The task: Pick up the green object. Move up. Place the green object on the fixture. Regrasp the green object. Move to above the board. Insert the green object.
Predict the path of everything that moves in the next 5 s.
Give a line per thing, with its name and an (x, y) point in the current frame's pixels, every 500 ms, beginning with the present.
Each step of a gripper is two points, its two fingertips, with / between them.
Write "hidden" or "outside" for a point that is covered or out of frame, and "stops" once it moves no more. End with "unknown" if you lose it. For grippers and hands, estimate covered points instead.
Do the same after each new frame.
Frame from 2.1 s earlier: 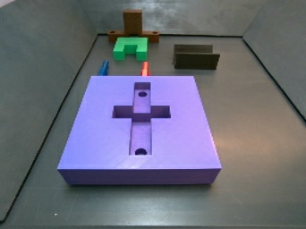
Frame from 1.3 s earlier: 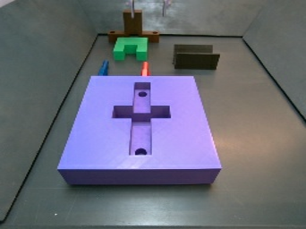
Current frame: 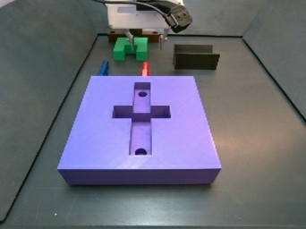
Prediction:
green U-shaped block: (131, 48) (131, 48) (132, 48) (134, 48) (134, 48) (134, 46) (136, 33) (145, 28) (157, 38) (170, 35) (180, 36)
gripper: (161, 48)/(134, 48) (159, 53)/(133, 53) (151, 55)/(139, 55) (151, 55)/(139, 55) (150, 55)/(139, 55) (151, 56)/(140, 56) (152, 41)/(140, 41) (165, 32)/(152, 31) (177, 41)/(164, 40) (190, 35)/(176, 36) (201, 28)/(186, 29)

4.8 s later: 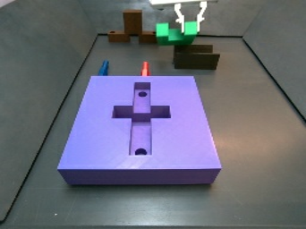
green U-shaped block: (176, 34) (185, 38) (193, 42) (195, 45) stops
gripper: (198, 31)/(183, 32) (205, 33)/(191, 34) (215, 39)/(200, 40) (217, 42)/(203, 43) (225, 42)/(194, 45) (243, 18)/(209, 20) (244, 20)/(209, 20) (241, 25)/(208, 20) (245, 26)/(214, 20) (255, 17)/(220, 15) (243, 23)/(210, 24)

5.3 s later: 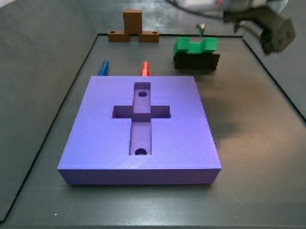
green U-shaped block: (195, 48) (195, 48) (195, 48) (195, 48) (195, 48) (195, 48) (197, 41) (203, 14) hidden hidden hidden
gripper: (234, 30)/(201, 33) (232, 31)/(200, 36) (227, 38)/(196, 42) (225, 47)/(195, 50) (216, 48)/(203, 49) (219, 47)/(205, 48) (216, 46)/(203, 47) (226, 13)/(210, 14) outside outside outside

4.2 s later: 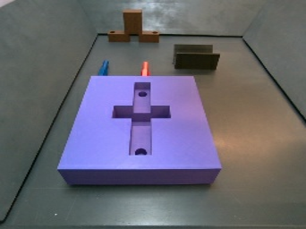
green U-shaped block: hidden hidden hidden hidden (147, 10) (164, 39) (159, 61) (150, 74) (141, 85) (137, 90) (137, 92)
gripper: outside outside outside outside outside (212, 20)/(181, 19) (199, 51)/(172, 52) (183, 64)/(157, 65) (177, 81)/(153, 81) (171, 81)/(147, 82) (172, 83)/(148, 85)

